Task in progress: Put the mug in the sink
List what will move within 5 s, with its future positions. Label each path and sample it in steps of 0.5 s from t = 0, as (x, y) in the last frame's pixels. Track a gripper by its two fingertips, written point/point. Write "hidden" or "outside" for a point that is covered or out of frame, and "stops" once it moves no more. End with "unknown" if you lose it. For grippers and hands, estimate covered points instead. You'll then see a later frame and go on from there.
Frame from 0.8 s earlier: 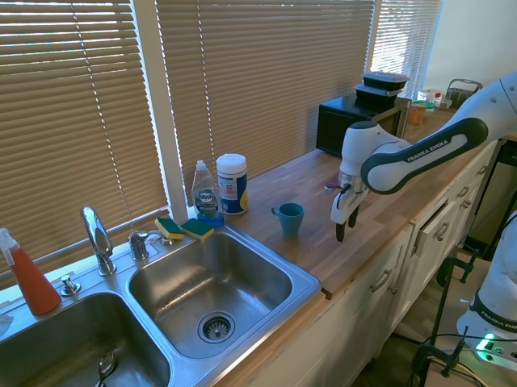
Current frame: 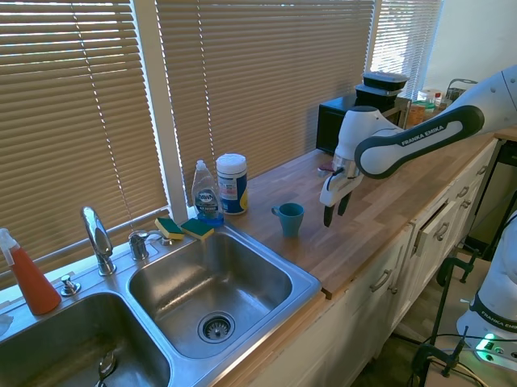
teal mug: (290, 219) (290, 219) (290, 219) (290, 219) (290, 219) (290, 219) (290, 219) (289, 217) (286, 214) (265, 219) (234, 237)
gripper: (340, 214)/(327, 225) (322, 201)/(307, 208) (310, 201)/(294, 208) (304, 205)/(288, 211) (304, 214)/(287, 221) (303, 218)/(289, 224) (299, 220)/(291, 223) (295, 219)/(294, 220) (294, 215)/(293, 215) (269, 222)/(269, 223) (240, 232)/(240, 232)

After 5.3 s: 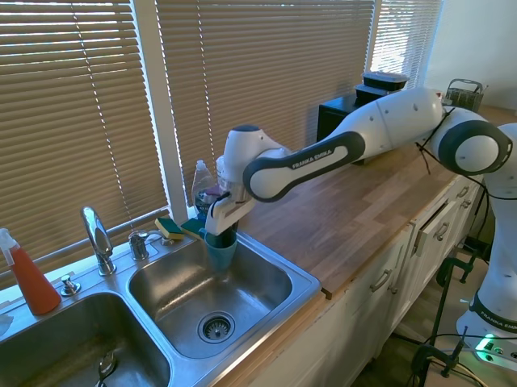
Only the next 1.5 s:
teal mug: (221, 250) (206, 279) (201, 299) (203, 307)
gripper: (224, 253)/(224, 253) (208, 283)/(208, 283) (211, 300)/(210, 300) (212, 307)/(212, 307)

